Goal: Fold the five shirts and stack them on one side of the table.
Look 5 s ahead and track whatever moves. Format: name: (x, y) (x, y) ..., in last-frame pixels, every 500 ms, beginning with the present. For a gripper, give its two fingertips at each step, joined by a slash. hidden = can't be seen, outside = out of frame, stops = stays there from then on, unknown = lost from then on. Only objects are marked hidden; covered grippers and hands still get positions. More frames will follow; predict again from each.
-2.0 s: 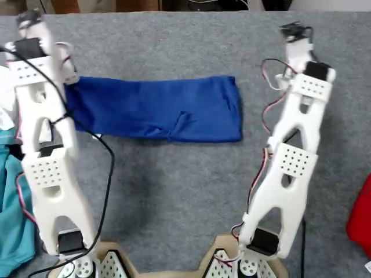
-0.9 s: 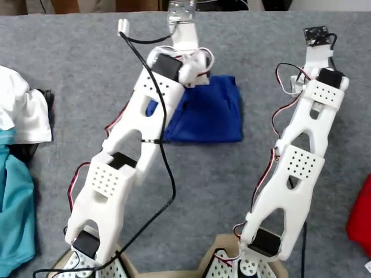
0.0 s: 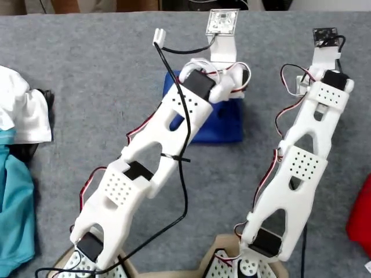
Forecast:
blue shirt: (202, 108) (203, 110) (204, 110) (206, 111) (206, 111) (206, 111) (207, 111) (210, 115) (212, 117) stops
left gripper: (221, 107)/(224, 107) (227, 116)/(234, 118) (216, 110)/(229, 110) (206, 104)/(223, 102) (191, 98)/(203, 95) (196, 110)/(202, 109) (207, 117)/(211, 117) (215, 131)/(218, 131) (202, 123)/(210, 122) (185, 110)/(199, 107) (170, 100)/(188, 97)
right gripper: (304, 105)/(300, 105) (304, 105)/(300, 105) (304, 105)/(300, 105) (304, 105)/(300, 105) (303, 103)/(300, 103) (303, 97)/(299, 97) (308, 97)/(305, 98) (310, 97)/(306, 98) (301, 99)/(297, 100) (291, 101)/(285, 103) (282, 102)/(275, 106)

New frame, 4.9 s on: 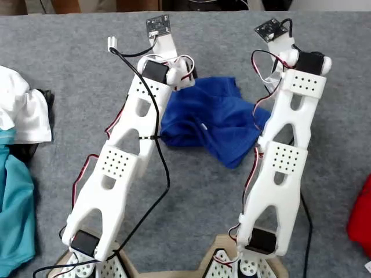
blue shirt: (213, 117) (213, 117) (211, 116) (205, 114) (204, 114) (203, 114) (202, 113) (199, 112) (193, 108) stops
left gripper: (170, 99)/(190, 94) (170, 104)/(182, 103) (172, 100)/(176, 100) (161, 97)/(165, 96) (160, 99)/(170, 98) (160, 101)/(175, 100) (161, 103)/(175, 101) (161, 101)/(165, 101) (149, 95)/(155, 94) (135, 93)/(152, 92) (123, 101)/(143, 101)
right gripper: (282, 102)/(275, 105) (282, 103)/(275, 106) (282, 103)/(275, 106) (280, 103)/(273, 106) (273, 104)/(266, 108) (265, 105)/(258, 109) (262, 105)/(256, 110) (264, 105)/(257, 109) (259, 105)/(252, 109) (233, 104)/(227, 108) (222, 104)/(215, 107)

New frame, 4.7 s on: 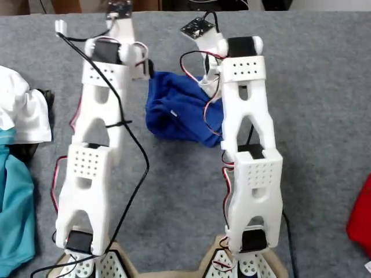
left gripper: (130, 92)/(150, 90) (118, 107)/(138, 107) (111, 116)/(131, 118) (111, 116)/(131, 118) (112, 117)/(131, 119) (112, 119)/(132, 121) (112, 120)/(132, 121) (112, 120)/(132, 121) (112, 120)/(132, 121) (117, 120)/(136, 121) (140, 114)/(158, 112)
right gripper: (223, 103)/(217, 107) (222, 104)/(213, 106) (224, 102)/(213, 103) (231, 97)/(218, 95) (230, 96)/(216, 93) (227, 96)/(213, 91) (224, 91)/(214, 87) (222, 81)/(217, 79) (228, 77)/(224, 75) (225, 82)/(214, 78) (225, 97)/(212, 95)

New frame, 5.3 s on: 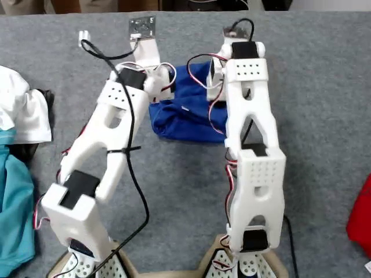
left gripper: (156, 108)/(173, 106) (138, 113)/(156, 111) (115, 120)/(133, 118) (95, 140)/(113, 137) (92, 144)/(110, 141) (92, 144)/(110, 141) (92, 144)/(110, 141) (92, 144)/(110, 141) (92, 144)/(110, 141) (93, 142)/(111, 140) (100, 134)/(113, 131)
right gripper: (227, 107)/(212, 107) (226, 112)/(211, 115) (225, 117)/(211, 120) (224, 115)/(211, 119) (224, 116)/(210, 119) (224, 118)/(210, 122) (223, 120)/(210, 123) (222, 119)/(216, 121) (233, 115)/(229, 116) (242, 112)/(237, 114) (246, 103)/(234, 107)

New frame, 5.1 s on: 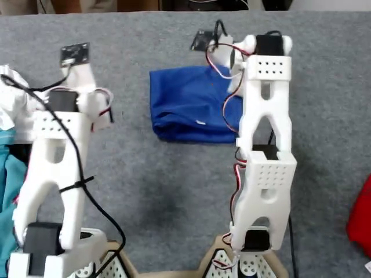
left gripper: (101, 132)/(114, 129) (151, 116)/(155, 115) (167, 126)/(170, 125) (170, 130)/(173, 128) (170, 113)/(174, 111) (175, 109)/(178, 108) (175, 120)/(179, 120) (175, 122)/(179, 122) (162, 101)/(166, 100) stops
right gripper: (246, 101)/(233, 106) (228, 90)/(221, 96) (225, 95)/(222, 98) (228, 96)/(225, 99) (229, 96)/(226, 99) (229, 96)/(227, 99) (230, 96)/(227, 99) (235, 93)/(232, 96) (241, 87)/(238, 90) (241, 101)/(237, 104) (240, 116)/(236, 118)

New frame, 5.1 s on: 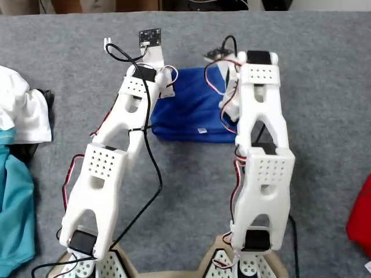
left gripper: (159, 101)/(163, 101) (158, 102)/(163, 102) (152, 100)/(158, 100) (147, 93)/(164, 92) (113, 88)/(132, 85) (109, 89)/(127, 86) (105, 90)/(123, 86) stops
right gripper: (239, 119)/(236, 121) (239, 128)/(236, 130) (242, 130)/(238, 133) (228, 131)/(225, 133) (223, 132)/(220, 131) (215, 135)/(210, 131) (210, 137)/(204, 129) (217, 139)/(211, 122) (217, 139)/(211, 123) (218, 136)/(212, 124) (218, 133)/(214, 126)

